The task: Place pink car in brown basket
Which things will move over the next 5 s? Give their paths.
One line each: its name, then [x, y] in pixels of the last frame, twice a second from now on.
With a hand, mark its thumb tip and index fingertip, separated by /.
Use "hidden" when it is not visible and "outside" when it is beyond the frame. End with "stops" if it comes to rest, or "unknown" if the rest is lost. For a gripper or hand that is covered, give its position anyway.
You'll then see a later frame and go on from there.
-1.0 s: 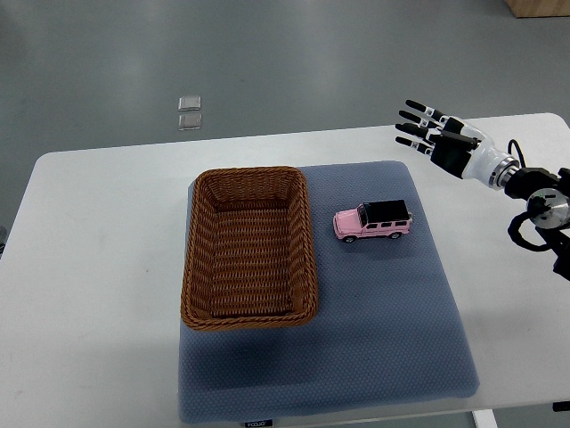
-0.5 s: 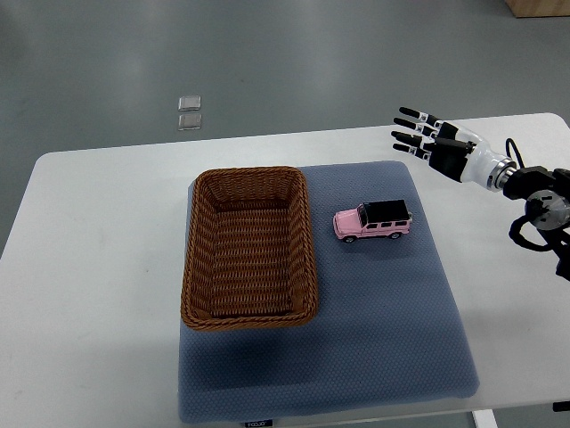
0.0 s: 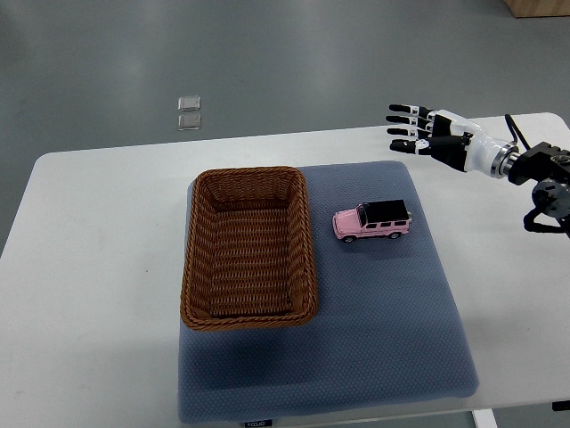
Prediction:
pink toy car: [372, 220] [372, 220] [372, 220] [372, 220] [372, 220] [372, 220] [372, 218] [365, 199] [332, 166] [271, 182] [263, 220]
white and black robot hand: [395, 146]/[390, 107] [377, 173]/[356, 119] [407, 211]/[361, 164] [409, 218]/[362, 170] [397, 232]/[361, 189] [391, 236]/[362, 200] [390, 231]/[366, 200] [383, 210]/[361, 179] [353, 179]/[328, 145] [293, 192]/[264, 154] [286, 221]/[247, 176]

